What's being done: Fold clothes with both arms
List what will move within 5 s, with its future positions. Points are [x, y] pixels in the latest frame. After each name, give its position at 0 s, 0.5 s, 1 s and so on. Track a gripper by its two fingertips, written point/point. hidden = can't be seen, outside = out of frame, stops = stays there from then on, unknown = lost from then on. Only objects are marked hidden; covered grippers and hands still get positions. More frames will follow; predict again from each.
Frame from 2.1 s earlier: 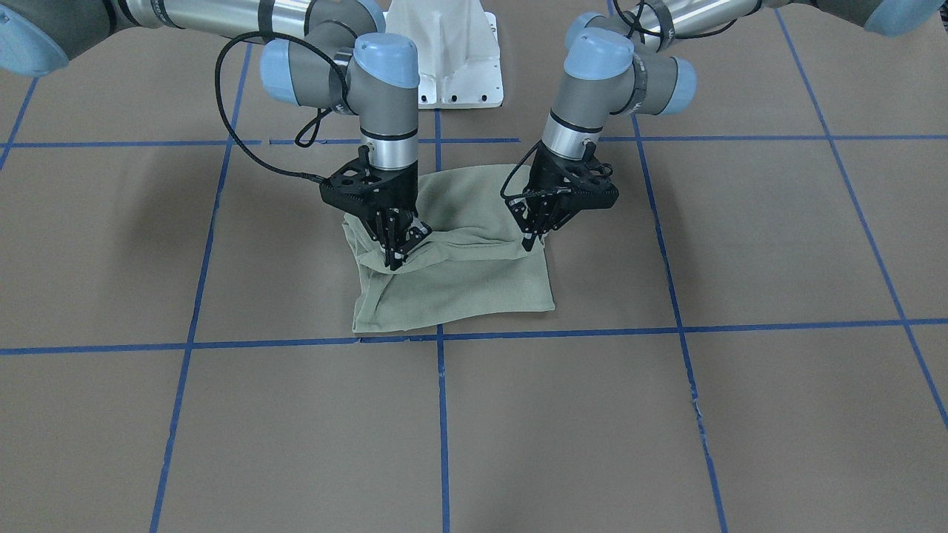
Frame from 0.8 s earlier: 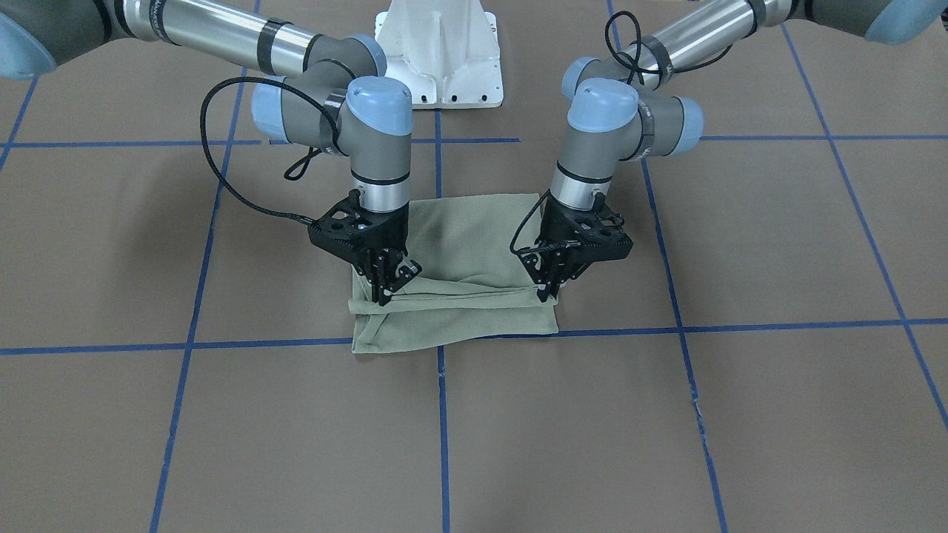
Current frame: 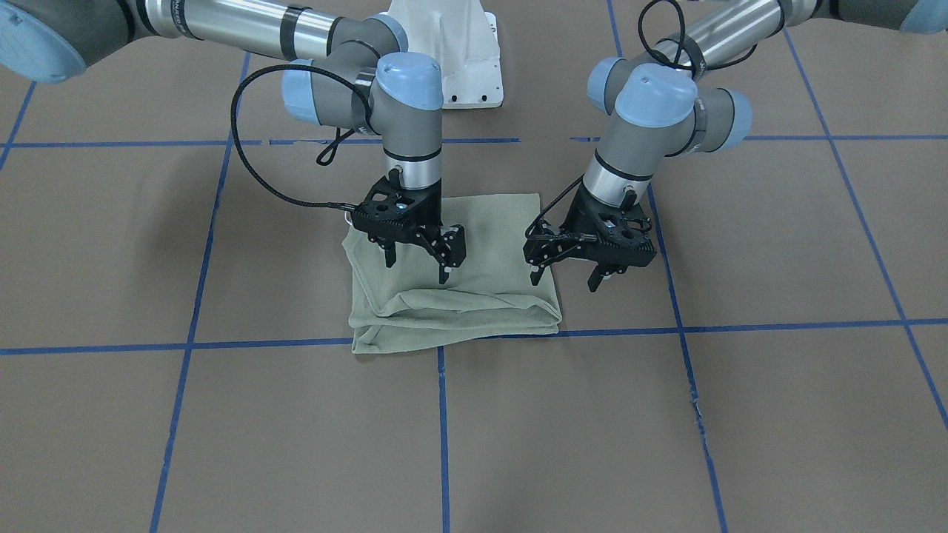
pale green garment: [453, 274] [453, 274] [453, 274] [453, 274] [453, 274] [453, 274] [469, 295] [483, 314] stops
robot's left gripper: [588, 289]/[535, 283] [589, 289]/[537, 282] [590, 288]/[537, 282] [584, 286]/[532, 281] [562, 279]/[512, 274] [566, 291]/[516, 288] [585, 352]/[533, 358] [602, 373]/[548, 377] [609, 328]/[551, 325] [742, 261]/[673, 250] outside/[902, 215]
robot's right gripper: [441, 284]/[392, 269] [433, 287]/[385, 273] [367, 355]/[316, 335] [359, 367]/[305, 349] [387, 336]/[329, 325] [388, 335]/[330, 324] [385, 335]/[327, 324] [386, 331]/[328, 321] [362, 313]/[300, 308] [203, 275]/[126, 282] outside

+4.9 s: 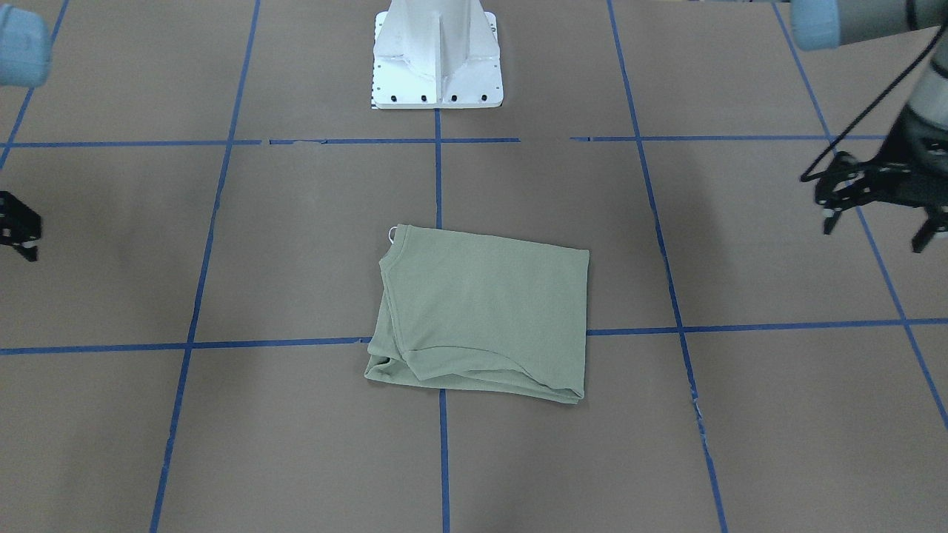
robot's left gripper: [915, 247]/[834, 230] outside outside outside outside outside outside outside outside outside outside
robot's right gripper: [27, 255]/outside outside outside outside stops

